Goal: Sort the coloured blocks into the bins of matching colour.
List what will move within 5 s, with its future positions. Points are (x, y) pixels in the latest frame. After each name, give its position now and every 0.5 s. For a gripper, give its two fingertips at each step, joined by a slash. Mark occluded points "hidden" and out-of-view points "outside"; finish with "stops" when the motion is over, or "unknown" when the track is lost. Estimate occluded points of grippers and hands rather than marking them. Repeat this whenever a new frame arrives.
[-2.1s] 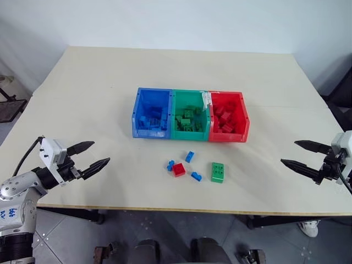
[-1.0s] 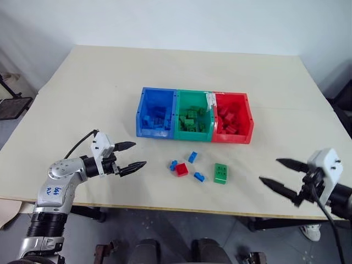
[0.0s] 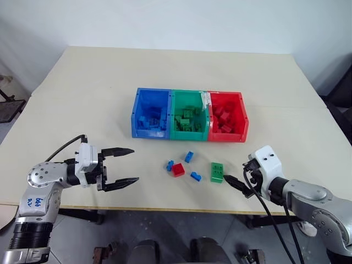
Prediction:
large green block: (217, 173) (217, 171) (214, 164) (215, 162) (218, 145) (199, 108) (184, 112) (194, 117) stops
left gripper: (134, 151)/(139, 178) (131, 153)/(137, 180) (129, 153)/(135, 181) (128, 154)/(135, 181) (126, 150)/(134, 177) (122, 145)/(131, 171) (116, 142)/(127, 167) (123, 137)/(132, 162) (120, 146)/(127, 170) (122, 148)/(130, 174) (121, 152)/(128, 178)
right gripper: (244, 164)/(223, 176) (233, 163)/(213, 177) (225, 161)/(208, 171) (220, 156)/(206, 164) (223, 142)/(214, 150) (207, 105)/(195, 114) (194, 105)/(181, 115) (223, 127)/(211, 146) (259, 167)/(257, 194) (216, 167)/(210, 192) (201, 168)/(194, 184)

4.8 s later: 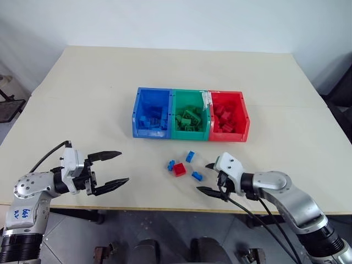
small blue block: (197, 176) (196, 175) (170, 128) (146, 101) (144, 111) (152, 119) (153, 121) (154, 121) (152, 121) stops
small blue block: (190, 157) (189, 157) (187, 157) (186, 157) (186, 157) (189, 157) (189, 156) (191, 157) (189, 157) (184, 155) (171, 130)
left gripper: (122, 153)/(129, 179) (119, 150)/(127, 176) (112, 147)/(122, 172) (109, 150)/(118, 176) (109, 153)/(114, 180) (112, 153)/(116, 180) (115, 150)/(119, 177) (114, 153)/(118, 180) (111, 157)/(117, 184) (108, 158)/(115, 185) (110, 152)/(117, 179)
right gripper: (205, 166)/(196, 188) (194, 170)/(190, 179) (167, 125)/(163, 132) (146, 95)/(140, 103) (154, 91)/(140, 106) (208, 141)/(201, 163) (228, 156)/(223, 180) (206, 151)/(206, 175) (194, 151)/(194, 167) (187, 151)/(186, 157) (177, 127)/(174, 134)

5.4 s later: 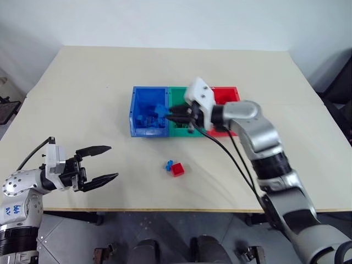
large green block: hidden (190, 114) (190, 114) (193, 114) (195, 114) (198, 114) (200, 114) (199, 114) (198, 114) (201, 114) (201, 114)
small blue block: (151, 119) (152, 119) (152, 119) (154, 119) (157, 119) (159, 118) (161, 118) (160, 118) (159, 118) (162, 118) (162, 118)
small blue block: (169, 165) (170, 165) (171, 165) (173, 165) (175, 165) (176, 165) (178, 165) (177, 164) (176, 162) (160, 115) (156, 106)
red square block: (178, 169) (179, 170) (179, 170) (181, 169) (183, 169) (184, 169) (186, 169) (187, 168) (188, 167) stops
left gripper: (112, 147)/(119, 174) (113, 147)/(121, 173) (115, 149)/(123, 175) (128, 151)/(136, 178) (142, 151)/(150, 178) (153, 149)/(159, 175) (163, 148)/(168, 172) (176, 149)/(180, 172) (180, 155)/(183, 168) (161, 109)/(169, 119) (139, 116)/(145, 132)
right gripper: (168, 109)/(164, 116) (171, 102)/(163, 120) (217, 130)/(213, 154) (249, 146)/(249, 170) (251, 143)/(250, 167) (248, 141)/(246, 166) (245, 140)/(243, 164) (247, 145)/(244, 169) (248, 142)/(244, 165) (250, 139)/(245, 163) (253, 138)/(249, 162)

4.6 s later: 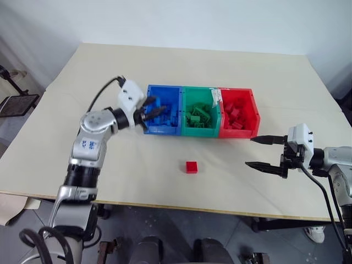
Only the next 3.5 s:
small blue block: (157, 104) (156, 107) (155, 110) (154, 112) (155, 111) (158, 111) (161, 111) (163, 111)
red square block: (191, 167) (191, 167) (190, 167) (189, 167) (190, 167) (191, 164) (204, 148) (235, 120)
left gripper: (156, 97)/(166, 107) (135, 121)/(140, 139) (113, 145)/(114, 170) (117, 152)/(117, 181) (170, 146)/(171, 172) (193, 152)/(194, 170) (204, 139)/(207, 151) (233, 102)/(238, 114)
right gripper: (250, 139)/(245, 163) (253, 138)/(250, 162) (256, 137)/(254, 162) (261, 143)/(262, 169) (261, 154)/(264, 182) (260, 158)/(263, 186) (261, 160)/(263, 189) (264, 164)/(263, 194)

